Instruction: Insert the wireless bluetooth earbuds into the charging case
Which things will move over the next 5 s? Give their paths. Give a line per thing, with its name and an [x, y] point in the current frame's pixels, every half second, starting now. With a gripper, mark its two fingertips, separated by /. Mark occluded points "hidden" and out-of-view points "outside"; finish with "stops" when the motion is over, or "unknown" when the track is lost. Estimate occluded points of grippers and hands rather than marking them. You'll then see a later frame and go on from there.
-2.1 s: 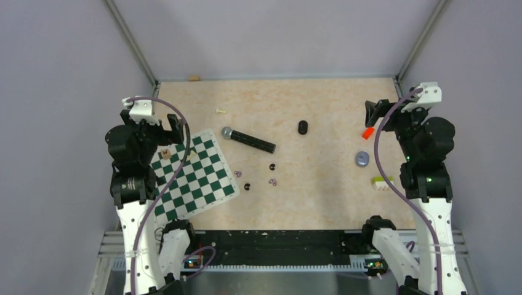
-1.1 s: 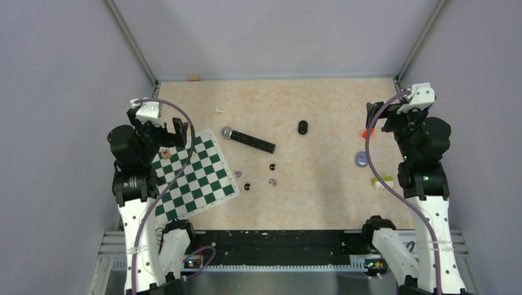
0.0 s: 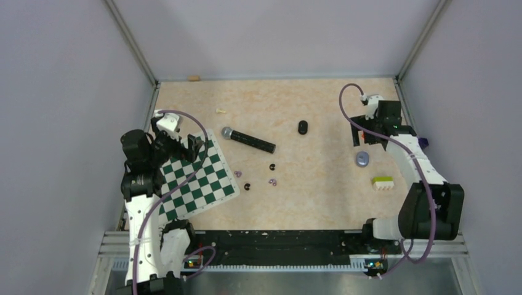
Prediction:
lavender charging case: [362, 159] [362, 159] [362, 159] [349, 161] [325, 164] [309, 168] [310, 173] [310, 174] [311, 174] [310, 174] [306, 159]
robot's left gripper: [179, 130]/[202, 141] [180, 130]/[202, 141] [180, 130]/[202, 141] [180, 129]/[203, 140] [181, 129]/[203, 139] [181, 129]/[203, 140] [180, 129]/[203, 140] [181, 129]/[203, 140] [180, 129]/[203, 140] [181, 129]/[204, 140] [208, 119]/[225, 132]
robot's right gripper: [355, 140]/[379, 135] [356, 156]/[374, 156] [356, 158]/[368, 158] [336, 152]/[346, 149] [304, 158]/[311, 151] [302, 169]/[308, 162] [301, 177]/[309, 168] [304, 172]/[315, 162] [307, 174]/[313, 170] [306, 177]/[310, 173] [303, 162]/[307, 156]

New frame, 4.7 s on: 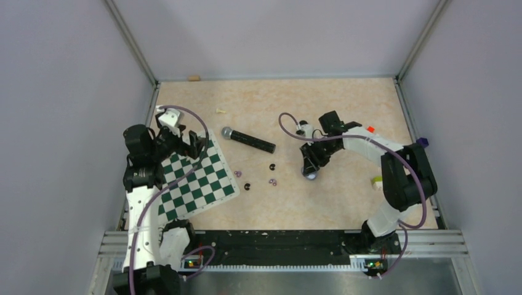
lavender charging case: [309, 173] [303, 148] [300, 133] [298, 132] [295, 134] [294, 136] [294, 136] [296, 134] stops
robot's left gripper: [186, 127]/[207, 138] [237, 109]/[250, 123] [269, 113]/[276, 122] [281, 127]/[286, 136] [286, 133]/[290, 144] [290, 136]/[294, 144] [292, 138]/[294, 142] stops
robot's right gripper: [304, 173]/[309, 169] [299, 149]/[304, 144] [295, 133]/[300, 128] [293, 130]/[299, 126] [291, 133]/[296, 130] [289, 135]/[293, 132] [289, 135]/[293, 132] [291, 133]/[296, 130] [291, 130]/[296, 128] stops

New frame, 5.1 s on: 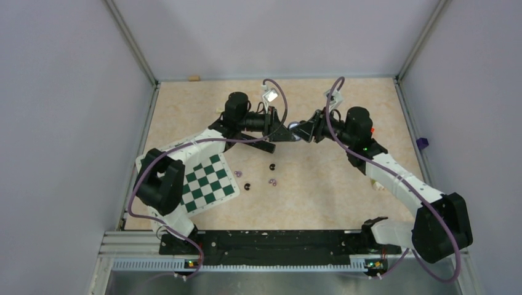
lavender charging case: [295, 131] [294, 130] [294, 132] [293, 134] [294, 139] [294, 144] stops
robot's left gripper: [294, 136]/[296, 138] [295, 136]/[296, 138] [293, 137]/[294, 139] [293, 139]/[293, 141] [289, 136]/[292, 142] [287, 136]/[290, 145] [292, 145]/[293, 153] [294, 150]/[295, 156] stops
robot's right gripper: [290, 129]/[295, 127] [290, 128]/[294, 126] [291, 134]/[297, 129] [295, 135]/[297, 132] [296, 139]/[298, 137] [296, 145]/[298, 142] [296, 148]/[298, 145] [296, 148]/[298, 145] [296, 149]/[298, 145] [298, 147]/[302, 138] [303, 141]/[311, 131]

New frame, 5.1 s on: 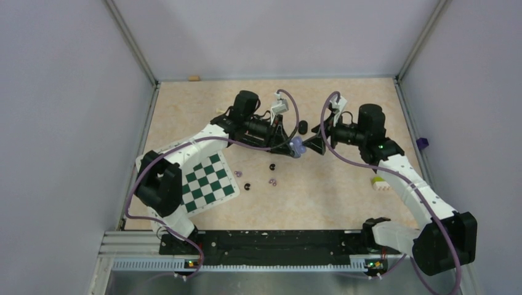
lavender charging case: [297, 147] [270, 122] [227, 121] [223, 132] [223, 134] [223, 135] [223, 135] [223, 135] [228, 132] [249, 127] [271, 136]
purple earbud: [273, 182] [273, 182] [273, 182] [273, 182] [273, 182] [272, 183] [272, 186] [272, 185] [271, 163] [277, 126] [276, 122]
robot's left gripper: [295, 150]/[295, 154] [269, 124]/[270, 128] [226, 123]/[228, 128] [222, 135]/[224, 140] [222, 136]/[224, 141] [222, 137]/[224, 142] [222, 137]/[224, 142] [222, 137]/[224, 142] [225, 135]/[228, 140] [247, 127]/[248, 132] [271, 138]/[270, 143]
robot's right gripper: [303, 141]/[312, 130] [304, 131]/[315, 115] [282, 151]/[288, 142] [277, 170]/[281, 166] [273, 175]/[277, 172] [270, 179]/[274, 175] [271, 183]/[273, 179] [272, 188]/[273, 187] [273, 162]/[273, 161] [280, 122]/[281, 121] [278, 122]/[278, 121]

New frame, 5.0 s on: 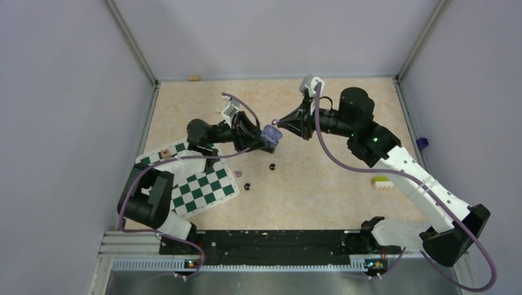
lavender charging case: [272, 136] [273, 145] [273, 148] [273, 149] [272, 149] [271, 149] [271, 148] [270, 147] [265, 143] [256, 137] [244, 134]
purple earbud: [276, 122] [277, 132] [274, 139] [270, 143] [268, 144] [267, 144] [267, 145] [267, 146] [261, 143] [251, 138] [237, 135]
robot's left gripper: [271, 138]/[270, 143] [272, 146]/[271, 152] [273, 151]/[271, 157] [273, 151]/[271, 157] [273, 151]/[271, 157] [273, 151]/[271, 157] [273, 150]/[271, 157] [273, 150]/[271, 156] [271, 149]/[270, 156] [260, 140]/[259, 147] [242, 133]/[241, 142]
robot's right gripper: [278, 122]/[278, 121] [280, 135]/[280, 134] [276, 139]/[277, 138] [272, 143]/[273, 142] [270, 144]/[270, 143] [270, 144]/[270, 143] [269, 145]/[270, 144] [268, 148]/[269, 144] [273, 149]/[275, 138] [288, 121]/[299, 107] [263, 135]/[270, 129]

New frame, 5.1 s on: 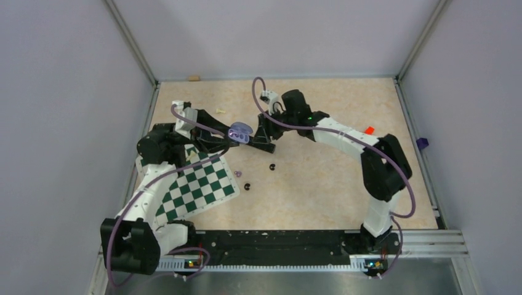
lavender charging case: [240, 133] [228, 134] [227, 131] [227, 129] [226, 127] [226, 125] [227, 126] [226, 126] [227, 127] [239, 136] [249, 144]
purple earbud: [233, 134] [223, 136] [222, 133] [222, 131] [222, 128] [222, 127] [223, 127] [222, 128] [223, 129] [234, 137] [245, 144]
purple earbud: [238, 174] [238, 174] [238, 174] [238, 174] [238, 174] [238, 175] [238, 175] [239, 168] [241, 159] [261, 135] [278, 113]
robot's left gripper: [239, 133]/[239, 142] [227, 133]/[227, 143] [226, 136]/[227, 145] [226, 136]/[227, 144] [224, 127]/[226, 134] [224, 127]/[226, 134] [224, 127]/[226, 134] [224, 127]/[226, 135] [224, 128]/[226, 135] [228, 131]/[230, 138] [247, 146]/[247, 153]
robot's right gripper: [253, 140]/[260, 135] [243, 154]/[249, 151] [241, 160]/[247, 158] [239, 168]/[244, 166] [240, 169]/[244, 167] [237, 175]/[240, 173] [237, 176]/[240, 174] [237, 178]/[238, 177] [242, 159]/[242, 159] [259, 122]/[259, 122] [283, 114]/[283, 114]

